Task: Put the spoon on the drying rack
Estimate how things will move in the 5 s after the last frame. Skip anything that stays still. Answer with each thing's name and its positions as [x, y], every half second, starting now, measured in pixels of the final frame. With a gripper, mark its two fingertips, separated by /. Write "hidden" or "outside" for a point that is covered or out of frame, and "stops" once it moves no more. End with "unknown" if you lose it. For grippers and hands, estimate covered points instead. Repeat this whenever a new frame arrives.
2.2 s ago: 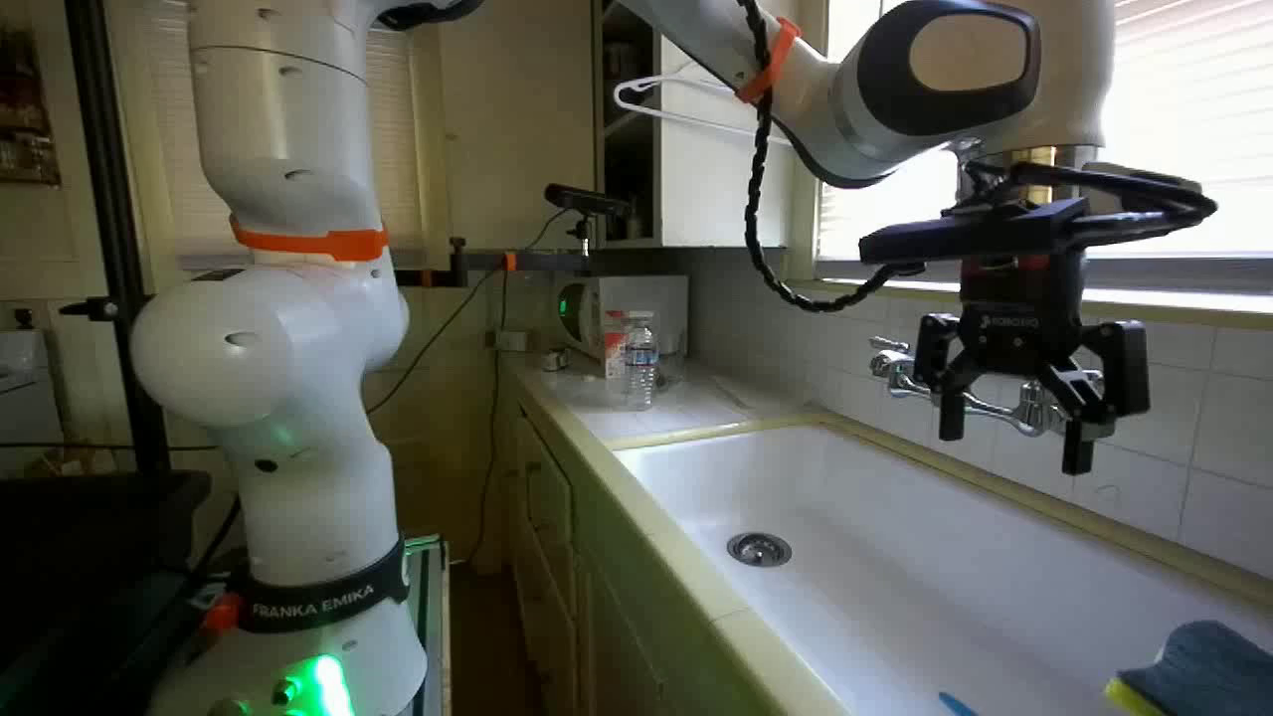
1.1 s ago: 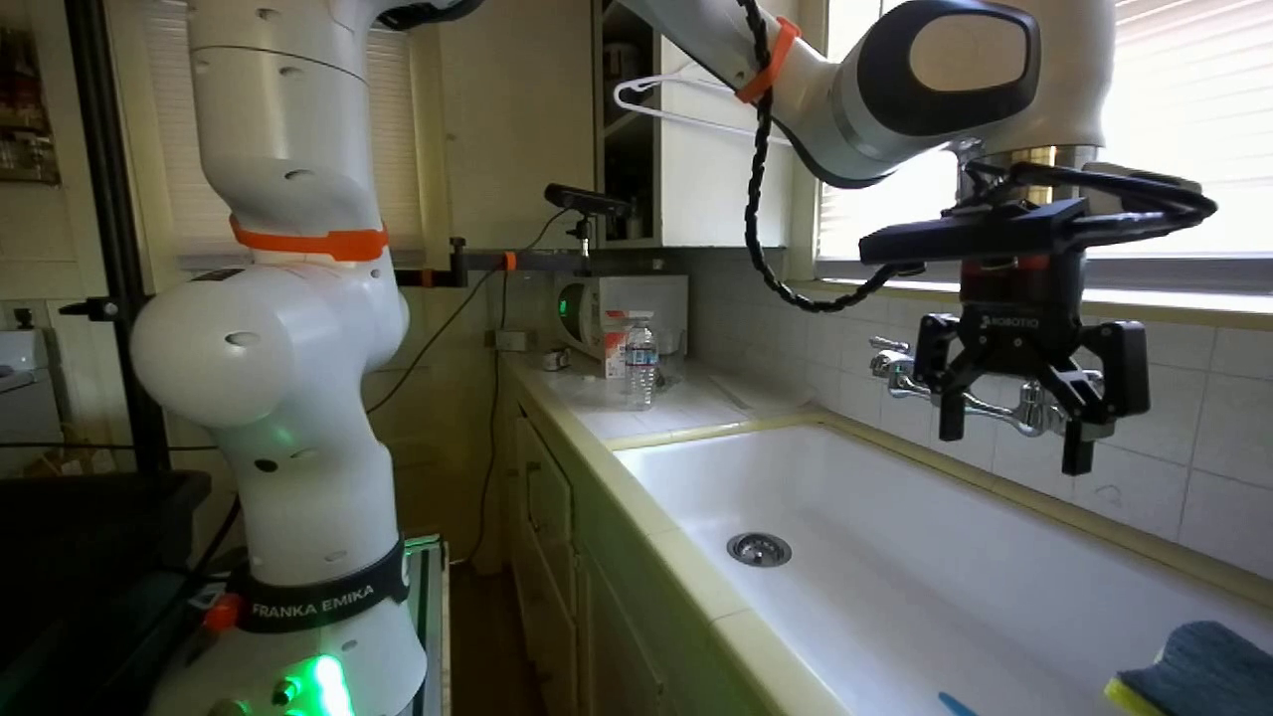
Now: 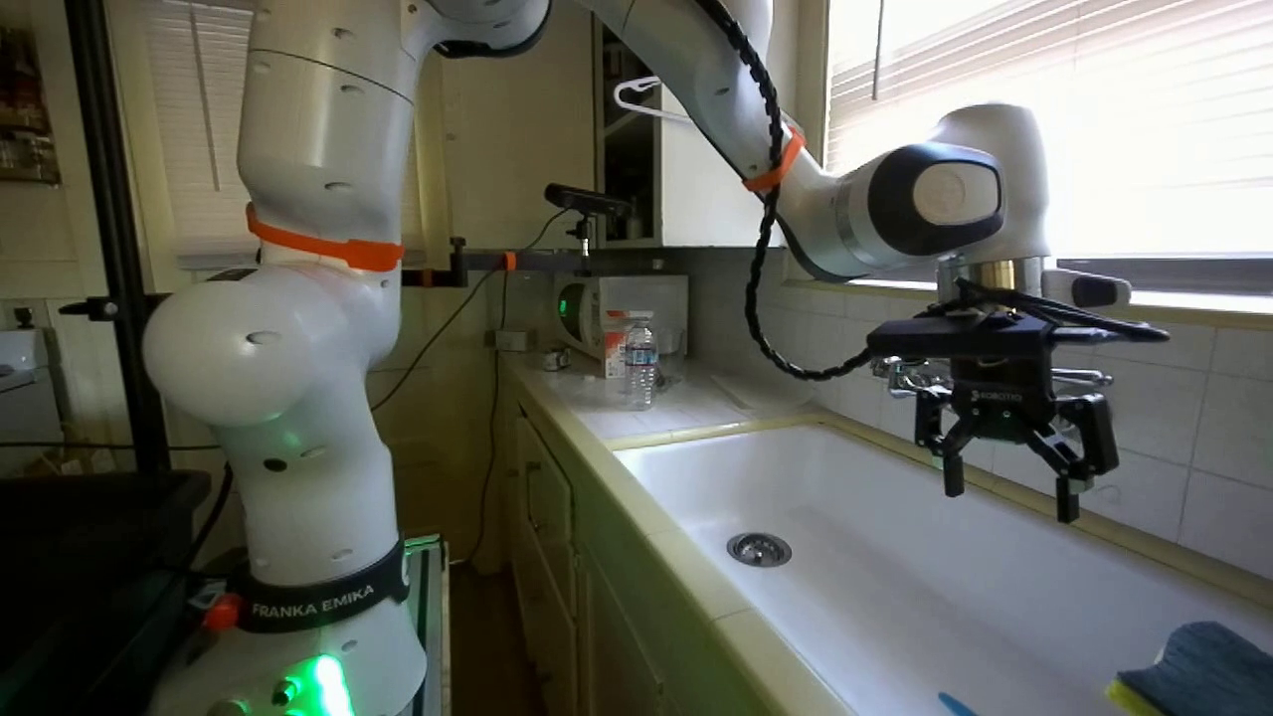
gripper: [1066, 519]/[959, 497] [1065, 533]/[975, 505] [1058, 606]/[1003, 564] [1091, 684]/[1054, 636] outside/[1071, 684] outside/[1105, 714] outside outside outside outside outside

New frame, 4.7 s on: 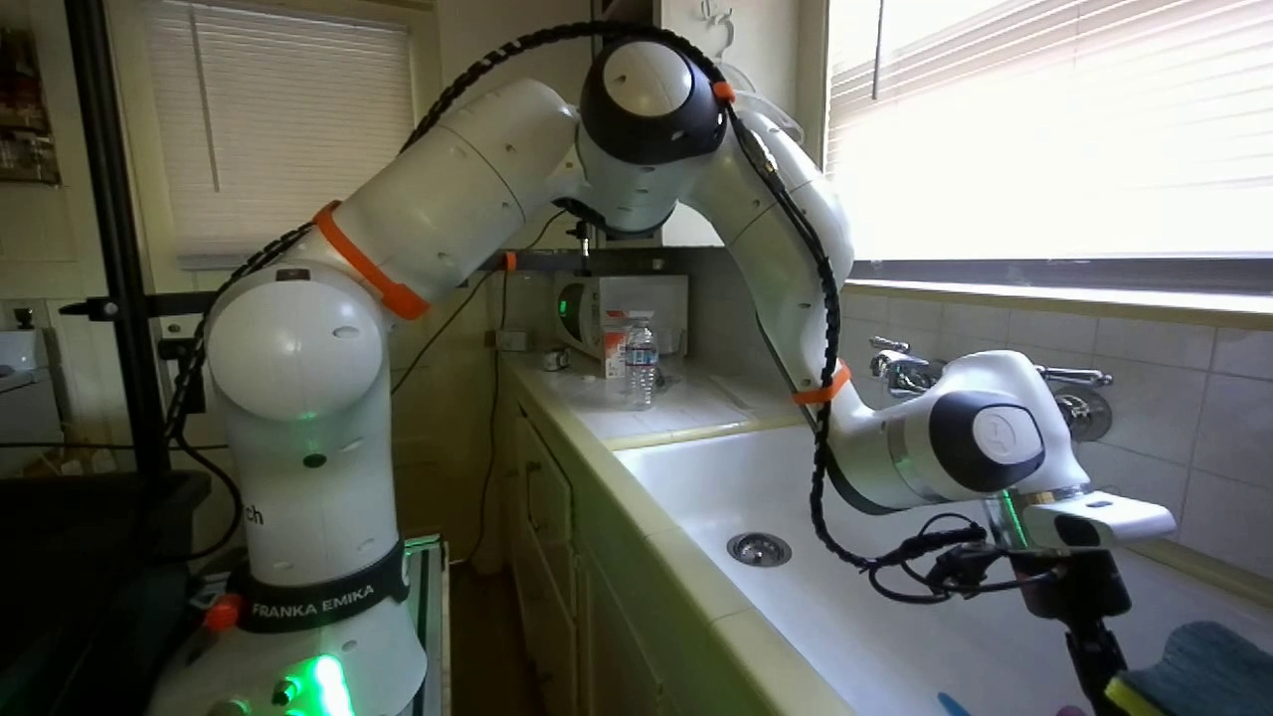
gripper: outside outside/[1126, 682] [1119, 690]/[1059, 626] outside/[1020, 649] outside/[1023, 652] [1127, 696]/[1031, 637] outside/[1002, 657] outside/[1011, 684] outside/[1025, 705] outside outside/[1032, 711]

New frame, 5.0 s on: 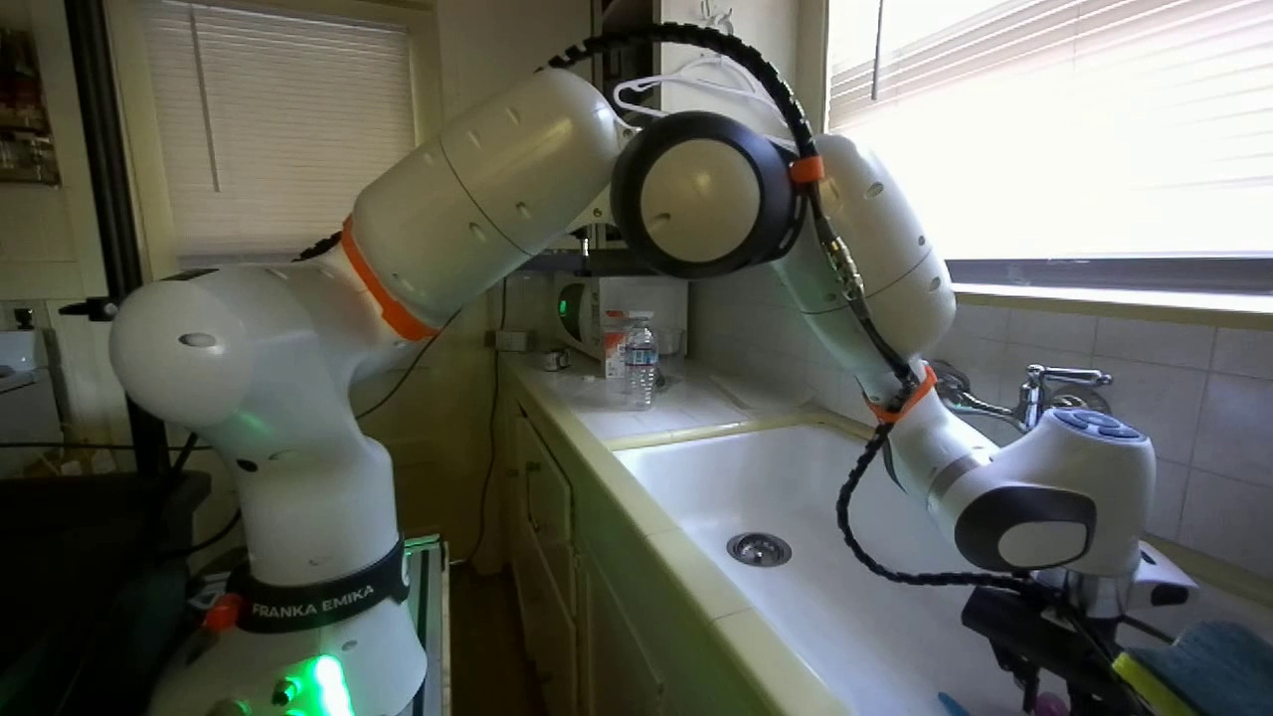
purple plastic spoon: [1050, 712] [1049, 686] [1034, 619] [1036, 566] [1074, 532] [1128, 501] [1145, 513] [885, 681] [833, 666] stops
gripper: outside/[1032, 711] [1069, 677]/[1033, 658] [1058, 599]/[1023, 583] [1059, 534]/[1024, 522] [1105, 490]/[1065, 480] [1172, 446]/[1126, 437] [1255, 414]/[1198, 405] outside/[1248, 376] [1130, 428]/[1046, 409] [1030, 494]/[945, 454] [1051, 555]/[965, 499]

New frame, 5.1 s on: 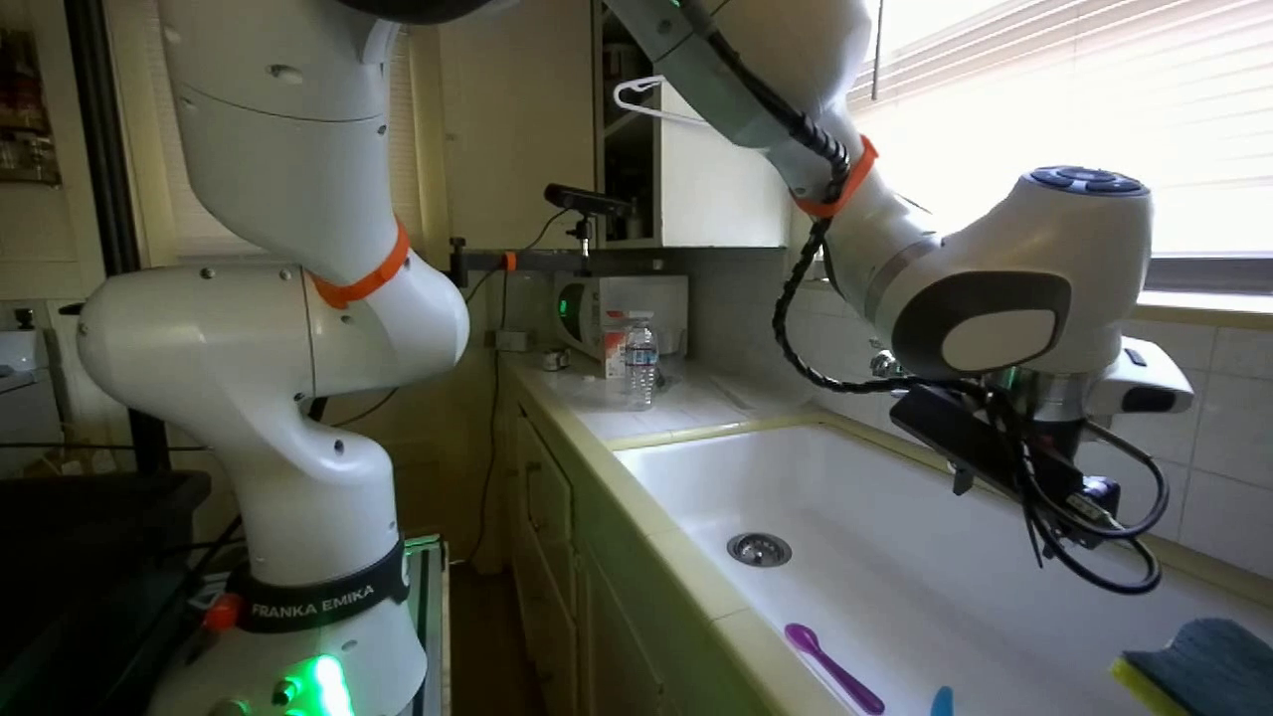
gripper: [1049, 554]/[963, 498] [1059, 558]/[972, 501] [1063, 581]/[973, 518] [1096, 584]/[998, 524] [1100, 585]/[1001, 525] [1101, 585]/[1002, 525] [1100, 585]/[1002, 525] [1098, 584]/[998, 528] [1092, 578]/[991, 528] [1061, 580]/[967, 532] [885, 575]/[818, 541]

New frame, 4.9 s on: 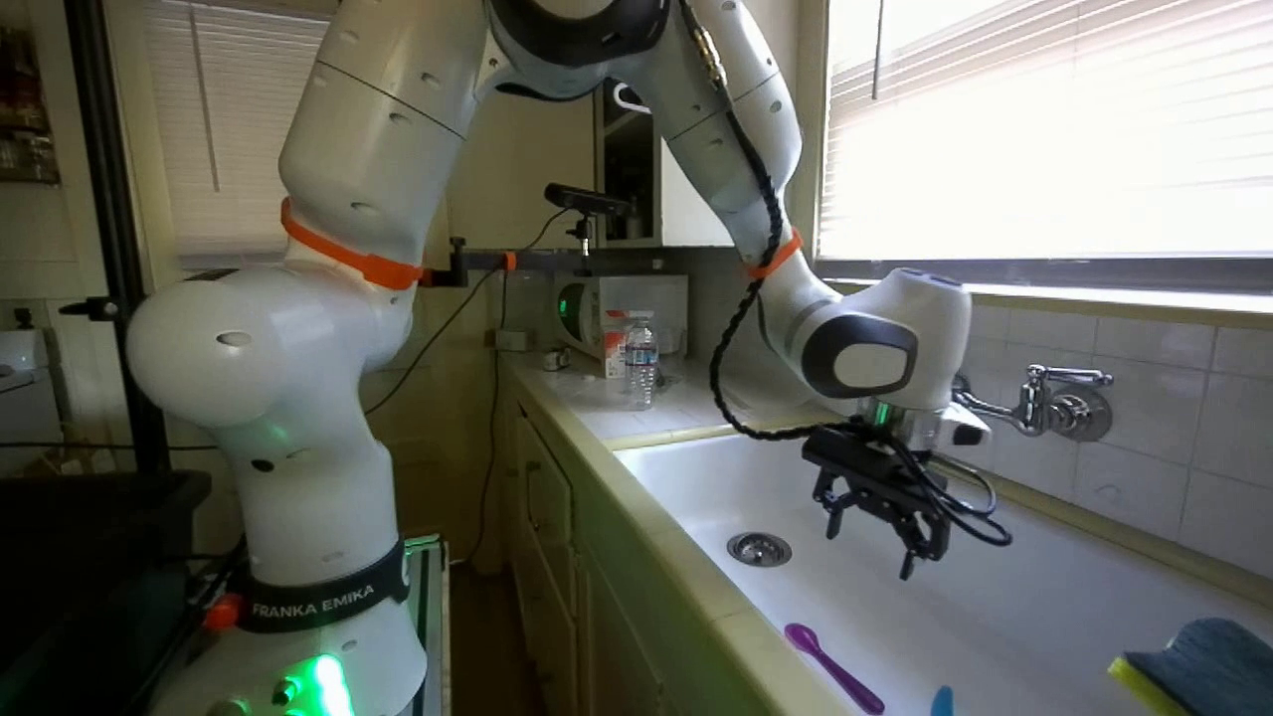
gripper: [904, 574]/[835, 538] [850, 584]/[782, 562] [851, 592]/[783, 577] [851, 588]/[784, 575] [855, 601]/[786, 593] [860, 621]/[790, 618] [868, 630]/[800, 631] [846, 619]/[783, 622] [842, 627]/[781, 629] [848, 640]/[786, 640] [846, 647]/[795, 647]

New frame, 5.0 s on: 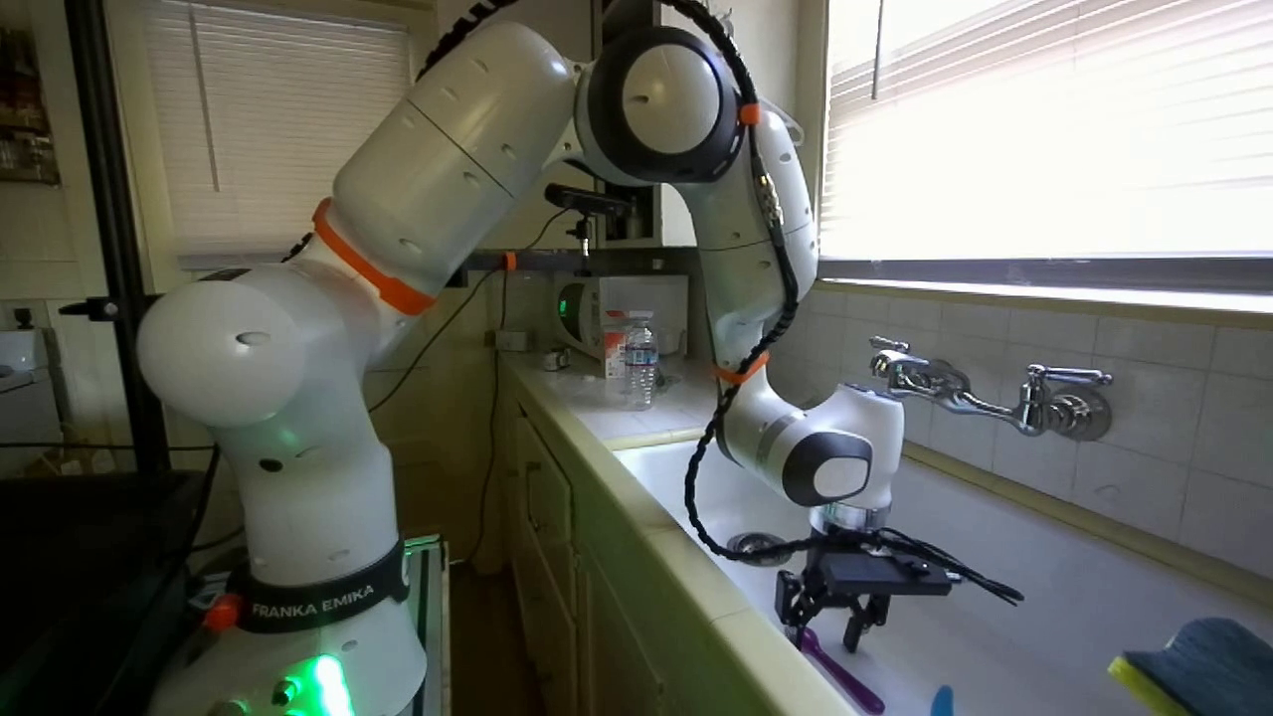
purple plastic spoon: [833, 666] [835, 666] [833, 664] [839, 642] [847, 605] [889, 572] [953, 537] [1012, 521] [1032, 508] [1092, 472] [1136, 445]
gripper: [846, 647]/[795, 647] [834, 648]/[816, 648] [829, 647]/[815, 647] [833, 628]/[820, 628] [845, 592]/[830, 592] [889, 560]/[872, 561] [970, 508]/[950, 511] [1033, 490]/[1010, 494] [1050, 475]/[1027, 479] [1128, 436]/[1101, 442] [1168, 382]/[1140, 390]

